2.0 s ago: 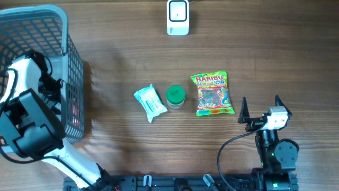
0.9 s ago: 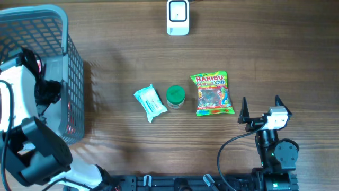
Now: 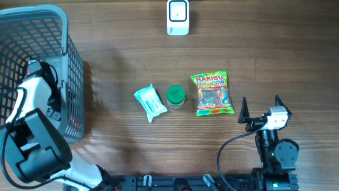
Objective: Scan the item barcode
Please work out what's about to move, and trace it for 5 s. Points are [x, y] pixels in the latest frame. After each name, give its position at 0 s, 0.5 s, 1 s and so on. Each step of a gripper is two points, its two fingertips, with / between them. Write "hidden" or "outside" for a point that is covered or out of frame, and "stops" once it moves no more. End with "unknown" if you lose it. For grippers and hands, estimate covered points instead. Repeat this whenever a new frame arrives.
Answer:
grey plastic basket: [38, 77] [38, 77] [38, 77] [38, 77] [38, 77] [38, 77] [38, 77] [36, 75] [35, 73] stops
red stick sachet: [73, 117] [22, 88] [82, 97] [132, 110] [130, 116] [129, 119] stops
robot's left gripper: [70, 113]/[70, 113] [12, 75]/[12, 75] [110, 63]/[110, 63] [132, 104]/[132, 104] [118, 98]/[141, 81] [15, 71]/[27, 33] [15, 70]/[16, 41] [21, 77]/[23, 54] [31, 85]/[34, 64] [31, 80]/[36, 61] [31, 71]/[33, 65]

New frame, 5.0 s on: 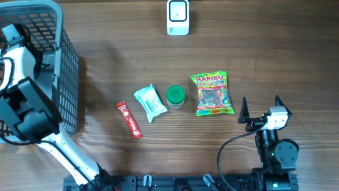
small red and white packet: hidden [32, 71] [32, 71] hidden hidden [2, 51] [75, 48] [181, 54] [237, 85] [241, 97] [245, 109]
green Haribo candy bag: [212, 93] [212, 93] [212, 93] [212, 93] [212, 93] [212, 93] [212, 93] [212, 93] [211, 93] [205, 90] [200, 87]
robot's left gripper: [31, 71]/[33, 65] [16, 63]/[16, 63] [6, 78]/[11, 50] [28, 86]/[33, 63] [34, 75]/[34, 75] outside [71, 42]/[71, 42] [178, 57]/[178, 57] [242, 91]/[242, 91] [217, 92]/[241, 97] [180, 52]/[207, 51]

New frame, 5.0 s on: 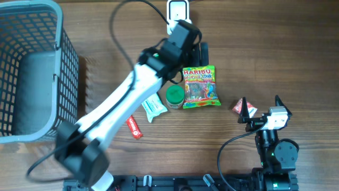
robot's left gripper: [180, 52]/[207, 51] [4, 5]/outside outside/[14, 29] outside/[1, 132] outside/[3, 173] outside outside outside outside outside outside
robot's right gripper: [245, 98]/[275, 96] [245, 98]/[275, 96] [229, 105]/[253, 92] [214, 115]/[220, 107] [198, 97]/[215, 108] [167, 69]/[186, 84] [174, 84]/[188, 107] [165, 85]/[175, 107] [167, 91]/[179, 112] [176, 81]/[197, 98] [165, 89]/[190, 96]

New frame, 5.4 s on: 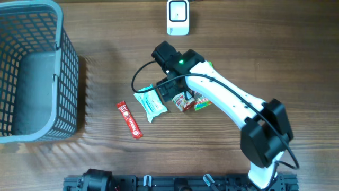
small jar with green lid: [181, 99] [180, 100] [165, 95] [147, 86] [147, 93] [148, 90] [149, 87] [155, 79] [175, 44] [176, 10] [180, 14]
robot's left gripper: outside outside outside outside [5, 154]/[48, 147] [74, 100]/[107, 100] [102, 102]/[130, 107] [106, 109]/[132, 113] stops
robot's right gripper: [168, 93]/[191, 81] [176, 106]/[191, 97] [157, 101]/[172, 95] [143, 94]/[147, 90] [147, 104]/[142, 96] [147, 103]/[142, 96] [147, 102]/[142, 96] [151, 87]/[152, 83] [169, 48]/[180, 41] [171, 13]/[186, 5] [174, 16]/[189, 8]

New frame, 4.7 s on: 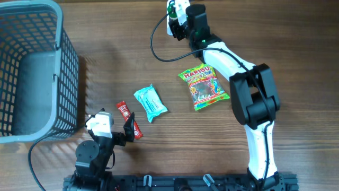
green Haribo candy bag: [204, 85] [204, 85] [204, 85] [204, 85] [204, 85] [204, 85] [204, 85] [204, 85] [196, 82] [185, 79] [179, 79]
small jar with green lid: [175, 14] [184, 14] hidden hidden [332, 58] [337, 64] stops
robot's right gripper: [171, 20]/[185, 12] [183, 22]/[198, 15] [287, 35]/[305, 39] [326, 53]/outside [243, 17]/[269, 21] [229, 45]/[263, 46] [219, 79]/[246, 79] [185, 96]/[206, 83] [206, 90]/[208, 89] [184, 73]/[184, 73] [179, 73]/[179, 74]

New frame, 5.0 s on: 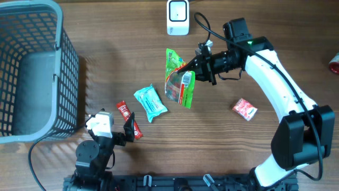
green Haribo candy bag: [179, 79] [198, 58] [197, 22] [186, 6] [206, 6] [240, 7] [318, 41] [332, 57] [328, 62] stops
robot's right gripper: [179, 73]/[179, 74] [192, 63]/[192, 63] [202, 7]/[202, 7] [174, 2]/[174, 2] outside outside [309, 44]/[310, 44] [291, 41]/[316, 48] [236, 57]/[261, 69] [233, 95]/[247, 103] [236, 105]/[247, 110]

